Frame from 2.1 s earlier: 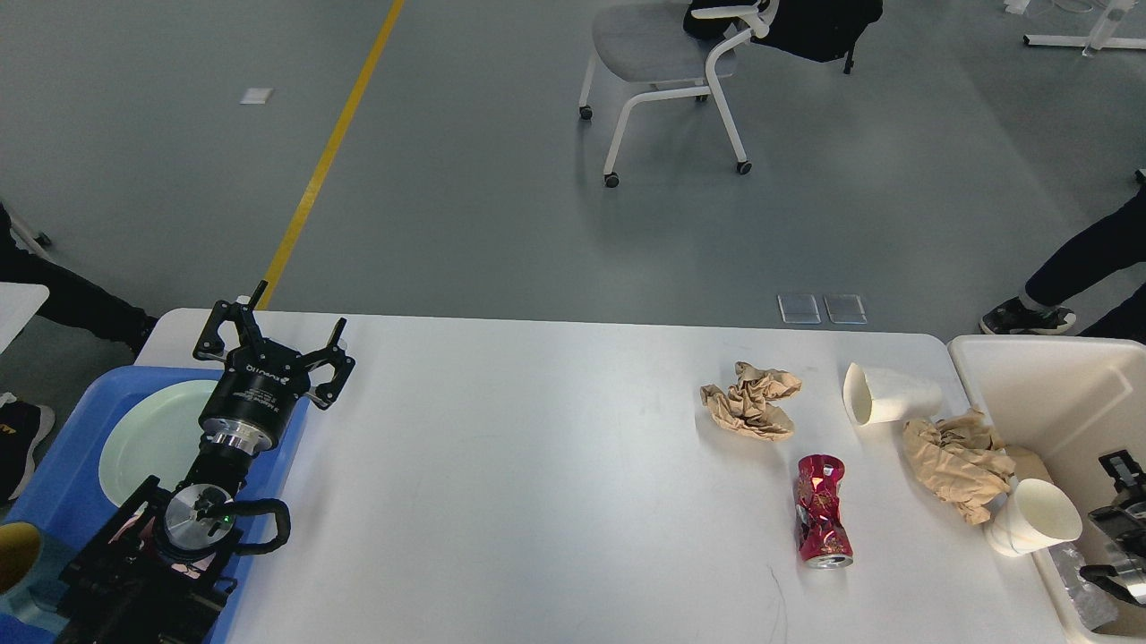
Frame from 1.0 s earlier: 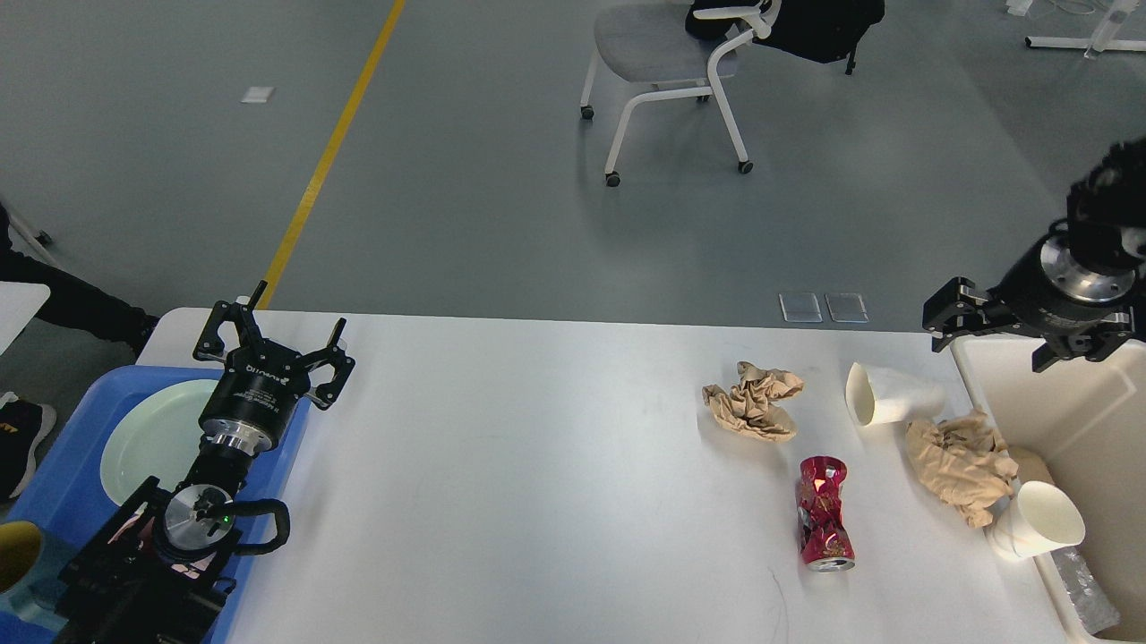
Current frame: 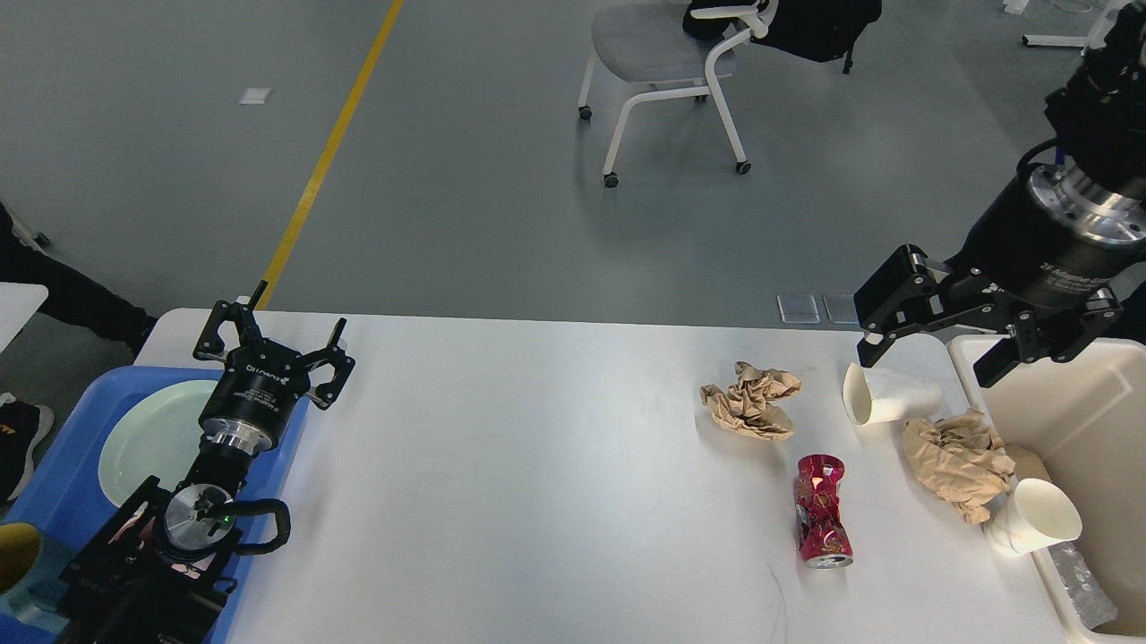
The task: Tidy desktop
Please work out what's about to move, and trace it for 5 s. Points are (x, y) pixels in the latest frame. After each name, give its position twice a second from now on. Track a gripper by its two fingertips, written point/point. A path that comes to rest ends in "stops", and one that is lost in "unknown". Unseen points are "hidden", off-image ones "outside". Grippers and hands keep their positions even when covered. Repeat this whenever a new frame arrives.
robot's right gripper: (857, 361)/(963, 377) (895, 349)/(990, 370) (872, 320)/(923, 378) (862, 347)/(898, 408) (871, 348)/(907, 410) (895, 409)/(972, 421) (885, 408)/(960, 421) (881, 354)/(974, 361) (923, 370)/(1037, 367) (961, 381)/(1058, 388) (927, 433)/(998, 433)

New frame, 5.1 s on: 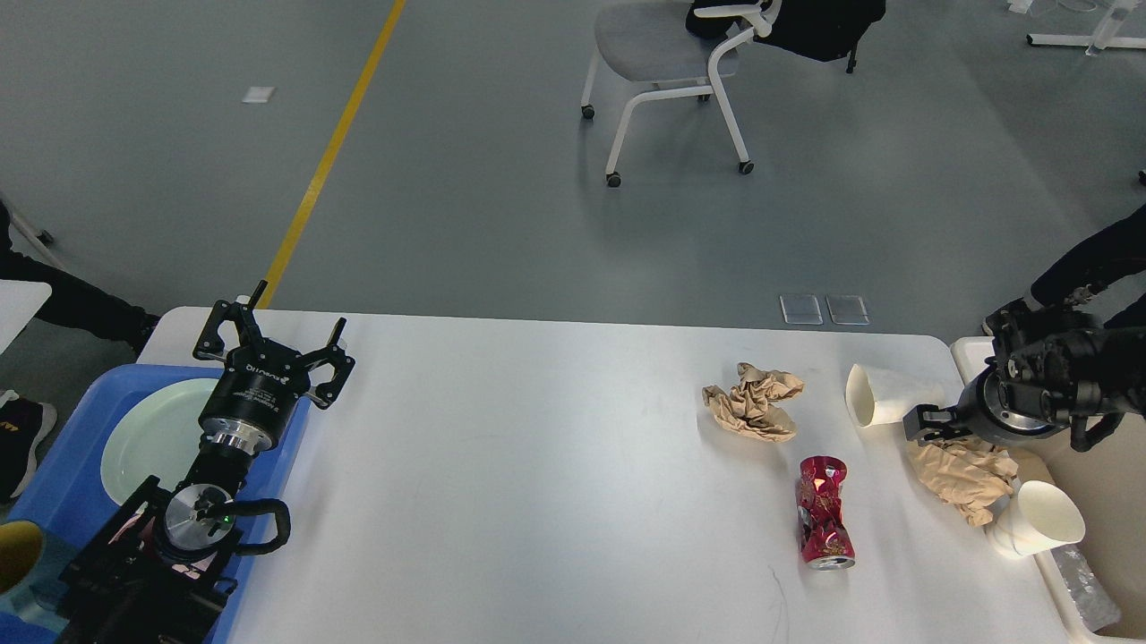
large crumpled brown paper: (958, 463) (958, 463) (950, 465) (942, 468) (944, 453) (983, 390) (1023, 329) (1049, 334) hidden hidden hidden
robot's right gripper: (921, 437)/(990, 435) (932, 460)/(998, 451) (899, 472)/(959, 463) (928, 479)/(928, 479) (912, 464)/(912, 464) (919, 429)/(919, 429) (975, 312)/(975, 312) (1042, 302)/(1042, 302) outside outside outside

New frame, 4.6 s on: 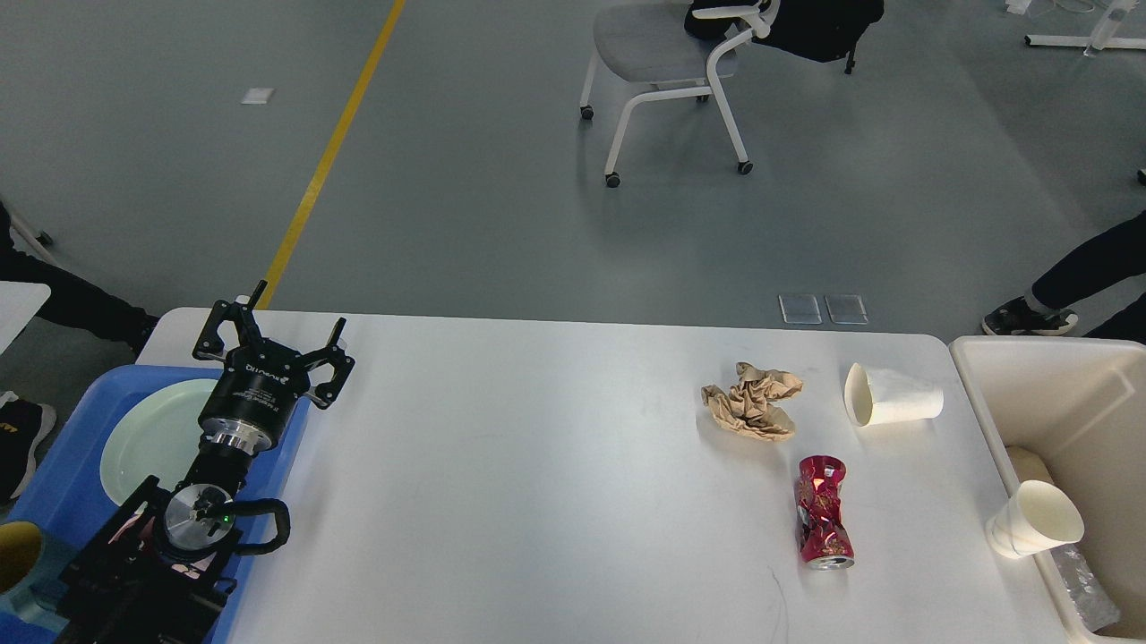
robot's right gripper: outside outside (1130, 519)/outside (1134, 510)/outside outside (986, 316)/(1077, 343) (878, 313)/(987, 319) (859, 310)/(972, 318) (805, 301)/(902, 325) (728, 349)/(802, 371) (693, 376)/(757, 392)

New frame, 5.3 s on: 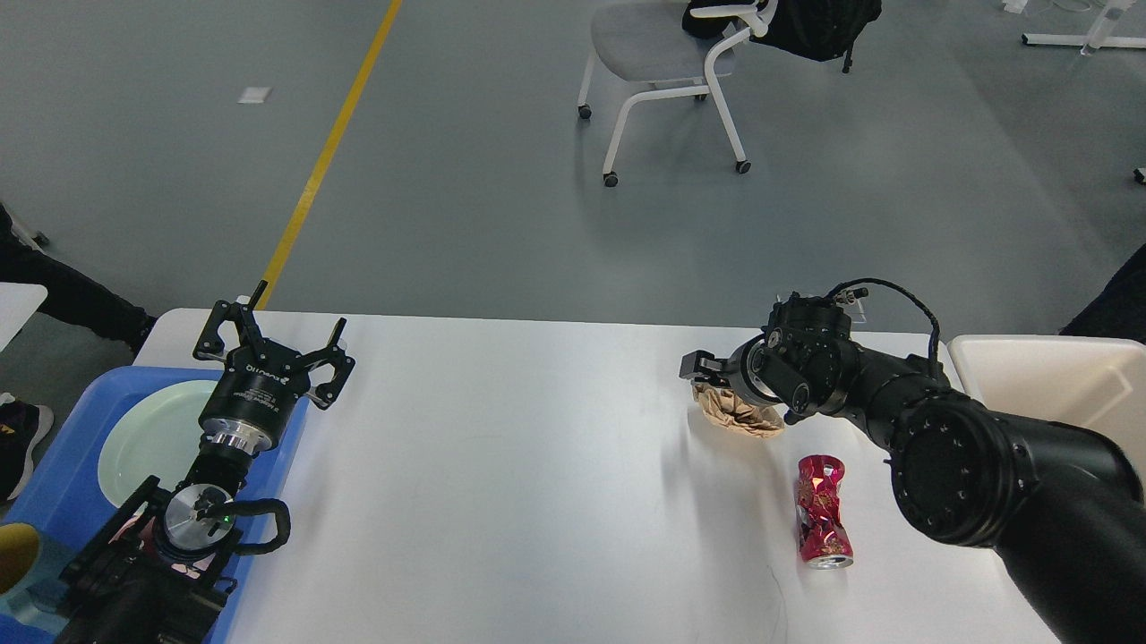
small crumpled brown paper: (743, 402) (743, 402) (745, 402) (751, 408) (752, 408) (790, 383) (918, 347) (979, 310) (1053, 302) hidden hidden
robot's right gripper: (697, 377)/(760, 393) (705, 377)/(767, 394) (722, 381)/(779, 399) (750, 401)/(750, 401) (745, 403)/(745, 403) (767, 369)/(767, 369) (886, 328)/(886, 328) (936, 298)/(936, 298) (1045, 289)/(1045, 289) outside outside

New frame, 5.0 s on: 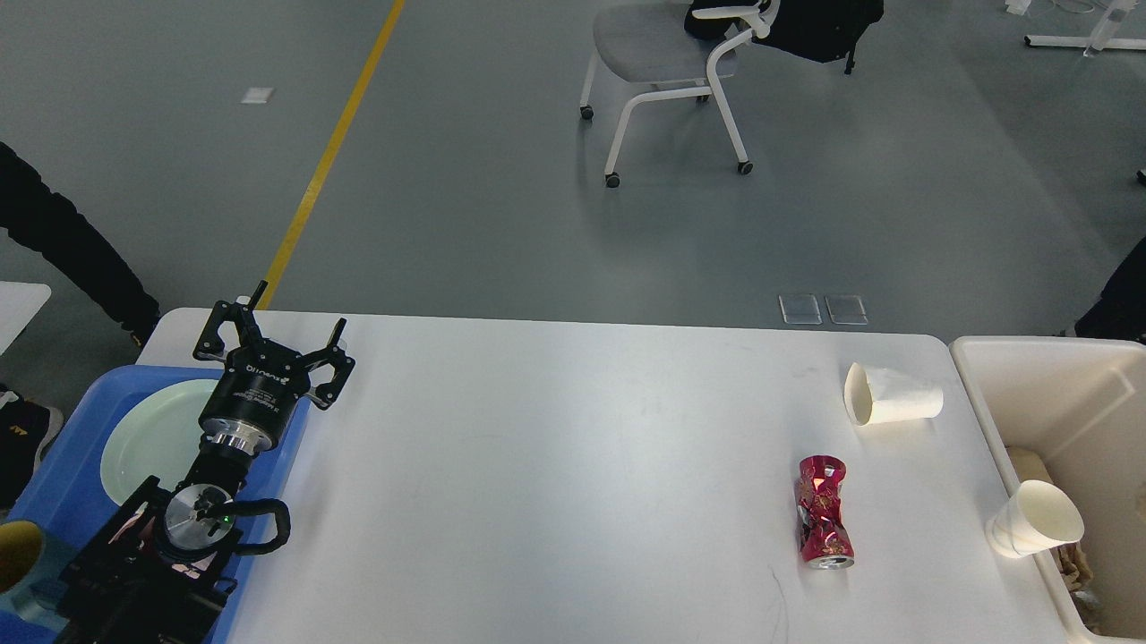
robot's right gripper: outside outside (1126, 529)/outside (1134, 534)/outside outside outside (917, 222)/(1013, 241) (874, 192)/(987, 204) (838, 253)/(940, 277) (868, 305)/(916, 365) (870, 357)/(899, 417)

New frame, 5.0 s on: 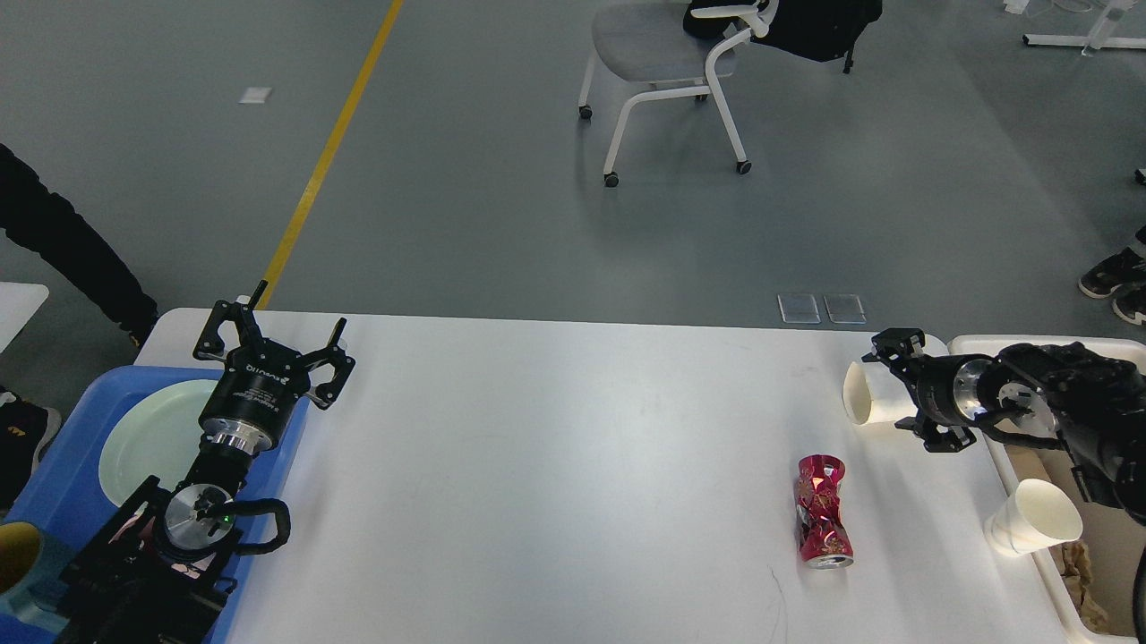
white paper cup: (890, 395) (890, 395) (890, 395) (890, 395) (890, 395) (890, 395) (891, 393) (908, 344) (897, 279) (919, 304) (983, 304)
robot's right gripper: (869, 356)/(899, 416) (881, 375)/(903, 435) (904, 370)/(908, 434) (889, 373)/(894, 433) (888, 375)/(892, 430) (886, 390)/(888, 416) (890, 409)/(890, 409) (927, 336)/(927, 336) (913, 275)/(913, 275) (933, 307)/(933, 307) (1013, 304)/(1013, 304)

